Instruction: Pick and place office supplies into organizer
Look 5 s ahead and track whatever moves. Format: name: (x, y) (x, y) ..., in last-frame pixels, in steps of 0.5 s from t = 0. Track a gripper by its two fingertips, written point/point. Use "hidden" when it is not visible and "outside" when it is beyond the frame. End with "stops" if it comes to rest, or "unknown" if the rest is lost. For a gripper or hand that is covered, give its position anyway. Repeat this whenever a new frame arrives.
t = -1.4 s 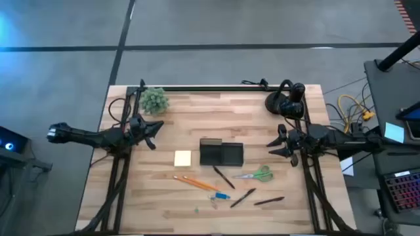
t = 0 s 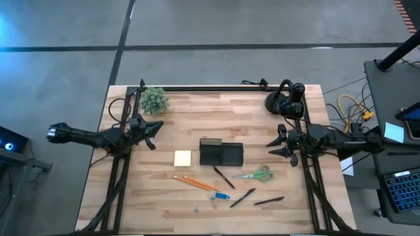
robot's left gripper: (165, 124)/(165, 124) (165, 124)/(165, 124) (165, 124)/(165, 124) (165, 124)/(165, 124) (165, 124)/(165, 124) (158, 113)/(158, 113) (150, 106)/(150, 106) (170, 130)/(170, 130) (174, 160)/(174, 160) (171, 171)/(172, 174) (174, 161)/(176, 164)
robot's right gripper: (268, 152)/(266, 147) (268, 152)/(266, 147) (268, 152)/(266, 147) (267, 148)/(266, 142) (272, 127)/(270, 125) (276, 108)/(273, 106) (248, 111)/(249, 108) (249, 136)/(252, 133) (259, 154)/(263, 150) (252, 159)/(259, 151) (242, 152)/(249, 144)

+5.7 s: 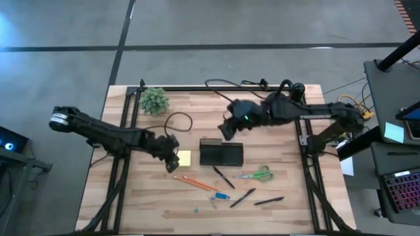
yellow sticky note pad: (182, 158) (182, 158) (182, 158) (182, 158) (179, 165) (172, 176) (162, 186) (162, 186) (163, 186) (165, 187) (166, 189)
orange pencil: (192, 184) (192, 184) (192, 184) (192, 184) (192, 184) (191, 190) (190, 199) stops
robot's left gripper: (178, 159)/(178, 159) (177, 176)/(177, 176) (170, 167)/(170, 167) (178, 162)/(178, 162) (177, 172)/(177, 172) (159, 188)/(159, 188) (153, 187)/(153, 187) (148, 183)/(148, 183) (151, 183)/(151, 183) (155, 189)/(155, 189) (165, 199)/(165, 199)
robot's right gripper: (218, 127)/(223, 122) (197, 128)/(197, 127) (201, 127)/(201, 127) (218, 124)/(218, 124) (225, 120)/(225, 120) (213, 133)/(213, 133) (198, 144)/(199, 140) (193, 165)/(193, 164) (185, 186)/(185, 186) (183, 182)/(183, 180) (181, 176)/(181, 173)

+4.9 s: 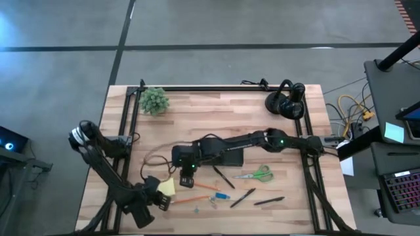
yellow sticky note pad: (166, 187) (168, 195) (169, 198) (177, 187) (178, 185) (178, 185) (178, 185) (178, 185) (178, 186) (179, 183) (196, 168)
robot's left gripper: (163, 196)/(163, 196) (163, 205)/(163, 205) (166, 202)/(166, 202) (174, 191)/(174, 191) (174, 190)/(174, 190) (175, 190)/(175, 190) (175, 190)/(175, 190) (175, 190)/(175, 190) (175, 190)/(175, 190) (169, 179)/(169, 179) (169, 183)/(169, 183)
robot's right gripper: (181, 177)/(181, 174) (182, 187)/(182, 183) (182, 188)/(182, 181) (181, 185)/(182, 179) (182, 185)/(182, 178) (182, 179)/(181, 172) (183, 185)/(182, 177) (183, 185)/(183, 181) (184, 182)/(184, 181) (184, 176)/(184, 176) (204, 163)/(204, 163)

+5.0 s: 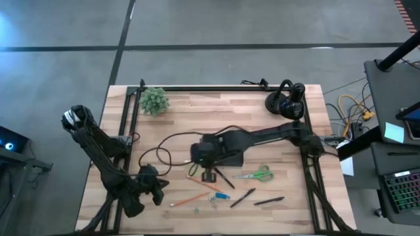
yellow sticky note pad: (196, 168) (232, 156) (234, 153) (232, 155) (232, 156) (230, 156) (228, 156) (227, 155) (226, 152) (225, 150) (224, 149)
robot's left gripper: (169, 183)/(169, 183) (172, 188)/(172, 188) (173, 190)/(173, 190) (173, 190)/(173, 190) (174, 189)/(174, 189) (174, 189)/(174, 189) (174, 189)/(174, 189) (176, 192)/(176, 192) stops
robot's right gripper: (204, 163)/(204, 163) (237, 148)/(237, 148) (238, 146)/(238, 146) (234, 150)/(234, 149) (236, 149)/(237, 147) (234, 161)/(236, 152) (230, 164)/(231, 155) (228, 163)/(228, 154) (226, 160)/(226, 151) (227, 158)/(227, 151) (225, 154)/(225, 149)

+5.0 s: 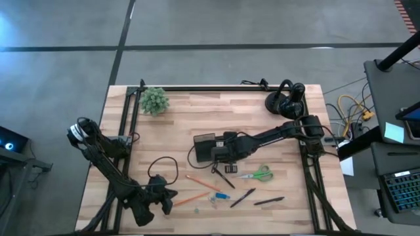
yellow sticky note pad: (224, 149) (223, 144) (222, 142) (230, 129) (226, 136) (214, 171) (200, 186) (188, 197) (193, 199) stops
blue USB stick: (222, 196) (222, 196) (222, 196) (222, 196) (222, 196) (222, 196) (222, 196) (222, 197) (232, 195) stops
robot's left gripper: (177, 193)/(177, 193) (177, 193)/(177, 193) (178, 194)/(178, 194) (178, 194)/(178, 194) (178, 194)/(178, 194) (181, 193)/(181, 193) (183, 196)/(183, 196) (181, 199)/(181, 199) (182, 202)/(182, 202) (187, 204)/(187, 204) (184, 210)/(184, 210)
robot's right gripper: (225, 154)/(225, 149) (225, 148)/(224, 147) (224, 142)/(224, 142) (233, 130)/(233, 130) (227, 139)/(227, 139) (217, 174)/(217, 174) (202, 188)/(202, 188) (184, 198)/(184, 198) (198, 196)/(198, 196) (208, 184)/(212, 181) (209, 196)/(208, 189)

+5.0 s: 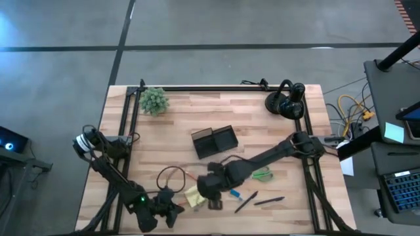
yellow sticky note pad: (195, 196) (196, 195) (195, 195) (195, 195) (195, 195) (192, 191) (192, 189) (188, 187) (211, 165) (234, 137) (224, 137)
orange pencil: (189, 201) (189, 201) (189, 201) (189, 201) (189, 201) (187, 200) (186, 199) (184, 198) (188, 195) (192, 192) (192, 192)
orange pencil: (201, 182) (201, 182) (201, 182) (201, 182) (201, 182) (201, 182) (201, 180) (207, 171) stops
robot's right gripper: (209, 196)/(208, 189) (207, 205)/(204, 197) (198, 205)/(195, 198) (203, 206)/(199, 200) (202, 204)/(198, 197) (198, 197)/(195, 190) (198, 191)/(196, 189) (194, 189)/(194, 188) (218, 169)/(218, 168) (228, 144)/(228, 144) (230, 140)/(230, 140)

